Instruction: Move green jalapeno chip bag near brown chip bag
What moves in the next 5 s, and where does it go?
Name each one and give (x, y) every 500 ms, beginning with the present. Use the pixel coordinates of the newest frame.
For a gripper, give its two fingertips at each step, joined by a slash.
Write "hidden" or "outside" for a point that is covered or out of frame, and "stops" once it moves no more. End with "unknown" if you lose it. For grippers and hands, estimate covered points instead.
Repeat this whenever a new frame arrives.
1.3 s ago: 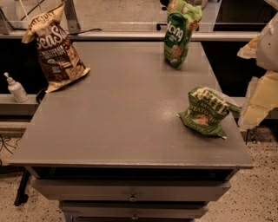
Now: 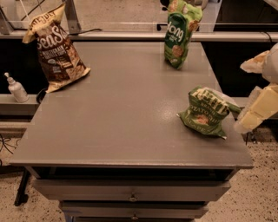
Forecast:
green jalapeno chip bag: (206, 112) (205, 110) (201, 105) (197, 100) (194, 100) (188, 101) (168, 93) (138, 81) (125, 73) (121, 68) (110, 62)
robot gripper: (238, 129)/(241, 66) (225, 127)/(231, 76) (214, 121)/(219, 88) (205, 112)/(209, 98) (203, 106)/(204, 99) (199, 104)/(200, 98) (179, 97)/(180, 91) (149, 85)/(150, 80) (136, 78)/(137, 73) (131, 74)/(132, 68) (119, 66)/(121, 61)

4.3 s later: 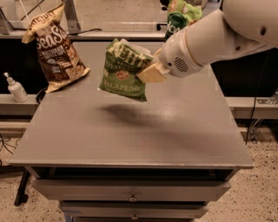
green jalapeno chip bag: (124, 71) (114, 64) (103, 57) (96, 61) (96, 66) (98, 69) (100, 70) (99, 70) (95, 69) (91, 67) (91, 67)
robot gripper: (135, 76)/(136, 70) (123, 69)/(124, 64) (111, 62)/(113, 57) (103, 65)/(105, 60) (102, 69)/(103, 64) (104, 72)/(105, 66) (100, 77)/(104, 64) (93, 83)/(102, 60) (84, 85)/(97, 54) (76, 87)/(93, 50) (86, 85)/(101, 49)

